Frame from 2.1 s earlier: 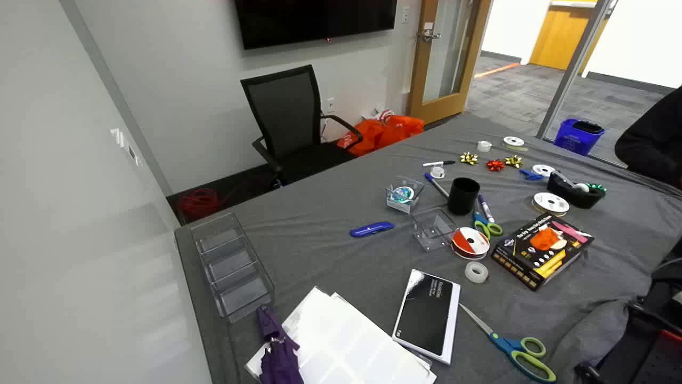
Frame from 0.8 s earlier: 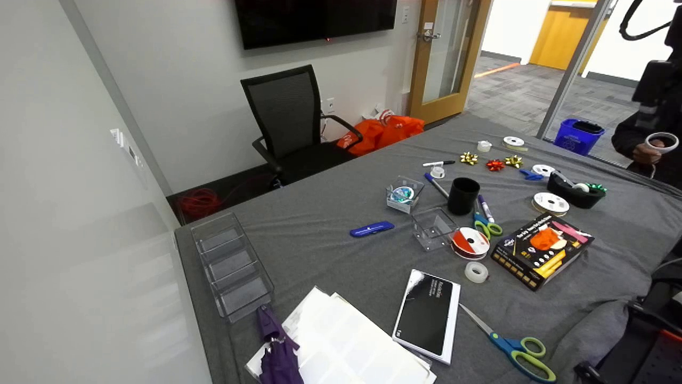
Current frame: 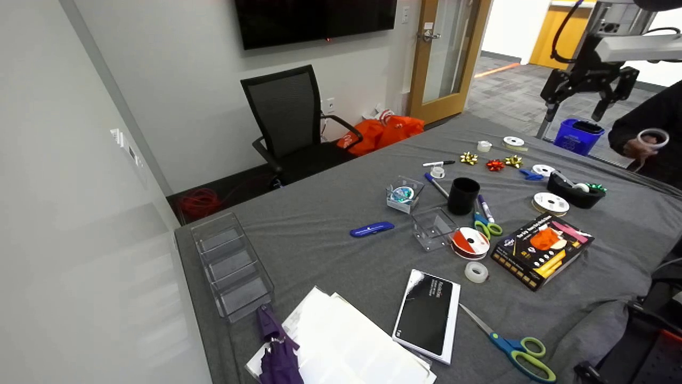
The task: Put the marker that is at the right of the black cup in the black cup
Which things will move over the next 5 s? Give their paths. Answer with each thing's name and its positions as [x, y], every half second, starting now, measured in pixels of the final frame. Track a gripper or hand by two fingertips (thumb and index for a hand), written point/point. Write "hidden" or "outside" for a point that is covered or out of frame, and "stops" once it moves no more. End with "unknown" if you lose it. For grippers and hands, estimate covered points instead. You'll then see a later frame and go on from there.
human hand: [649, 140]/[652, 151] [667, 107]/[670, 115] [651, 126]/[654, 135] [643, 146]/[643, 157] [636, 160]/[637, 170] [635, 168]/[636, 175] [636, 162]/[638, 170] [637, 138]/[642, 150] [621, 123]/[626, 130] stops
gripper: [594, 117]/[551, 118] [590, 115]/[548, 116] [565, 134]/[529, 131] [539, 162]/[507, 160] [530, 183]/[499, 181] [515, 189]/[487, 188] [506, 190]/[480, 188] [505, 189]/[478, 188] [504, 190]/[478, 188] [508, 195]/[481, 193] [506, 198]/[479, 196]

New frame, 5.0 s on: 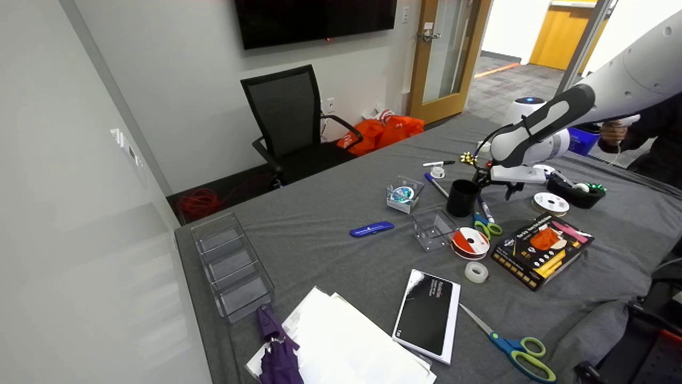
white marker with purple cap: [486, 209] [486, 209] [488, 209] [491, 209] [495, 209] [499, 205] [505, 189] [495, 173] [475, 167] [476, 171] [471, 179]
human hand: [618, 123]/[624, 130] [622, 122]/[628, 128] [629, 118]/[635, 125] [635, 115]/[641, 122] [637, 115]/[642, 122] [637, 112]/[642, 118] [637, 93]/[643, 98] [631, 77]/[638, 83] [623, 79]/[630, 85] outside outside
gripper: [506, 198]/[479, 196] [497, 200]/[477, 198] [490, 199]/[484, 198] [493, 198]/[486, 197] [496, 195]/[492, 195] [498, 193]/[494, 193] [506, 175]/[502, 175] [498, 157]/[493, 156] [476, 146]/[472, 144] [483, 150]/[479, 149] [478, 162]/[474, 161]

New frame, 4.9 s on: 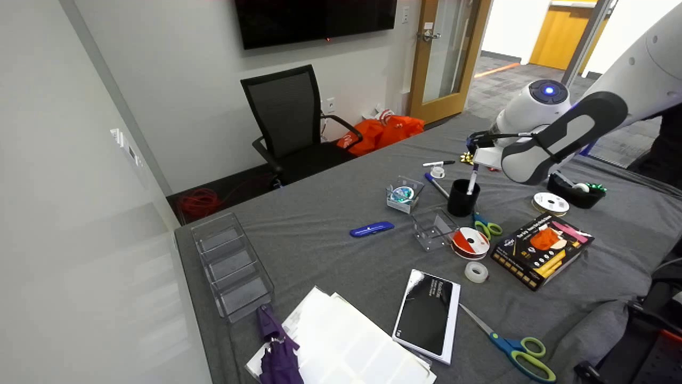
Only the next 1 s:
gripper: [480, 159]/[476, 158] [473, 166]/[468, 164] [477, 176]/[459, 168]

